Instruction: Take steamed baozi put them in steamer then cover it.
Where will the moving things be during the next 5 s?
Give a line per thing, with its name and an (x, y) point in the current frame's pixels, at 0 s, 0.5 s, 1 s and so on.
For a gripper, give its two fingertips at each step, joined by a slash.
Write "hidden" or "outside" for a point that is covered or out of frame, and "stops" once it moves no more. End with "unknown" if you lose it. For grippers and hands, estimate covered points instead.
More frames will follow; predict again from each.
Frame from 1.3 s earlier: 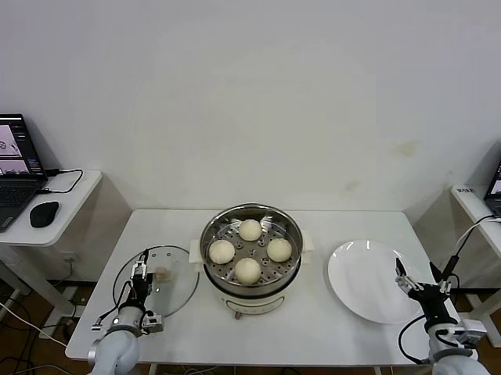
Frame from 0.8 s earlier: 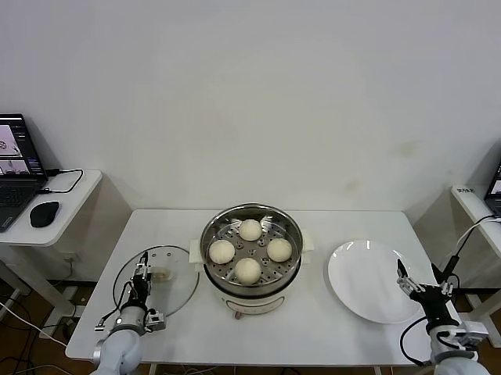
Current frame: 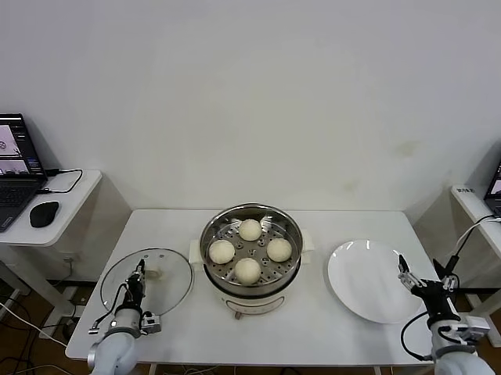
glass lid with cream handle: (146, 284) (129, 272) (119, 256) (150, 242) (195, 239) (233, 234) (244, 238) (252, 242) stops
robot's left gripper: (147, 260)/(147, 261) (124, 248)/(125, 250) (107, 228)/(108, 230) (136, 214)/(137, 216) (181, 211)/(182, 213) (229, 203)/(230, 205) (255, 207)/(256, 209) (252, 212)/(252, 214) stops
robot's right gripper: (438, 262)/(406, 256) (436, 254)/(404, 248) (430, 252)/(399, 245) (433, 257)/(402, 250) (431, 261)/(400, 253) (429, 263)/(398, 255) (429, 264)/(398, 255) stops

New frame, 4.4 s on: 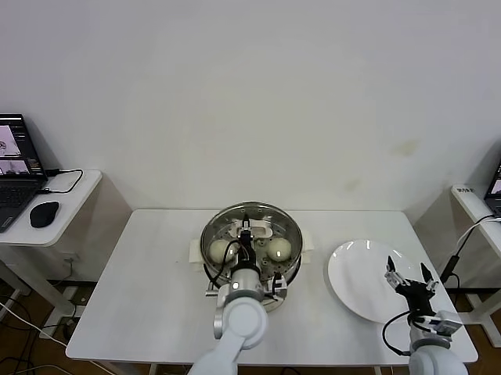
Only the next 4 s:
robot's left gripper: (248, 214)/(249, 216) (250, 216)/(250, 218) (251, 214)/(252, 222) (248, 211)/(252, 233) (226, 205)/(237, 230) (172, 223)/(204, 242) (145, 271)/(180, 281) (137, 285)/(173, 293) (137, 284)/(173, 291)
robot's right gripper: (425, 266)/(394, 257) (426, 266)/(395, 258) (426, 267)/(396, 258) (426, 267)/(395, 258) (417, 267)/(386, 261) (396, 269)/(365, 267) (391, 281)/(360, 281) stops

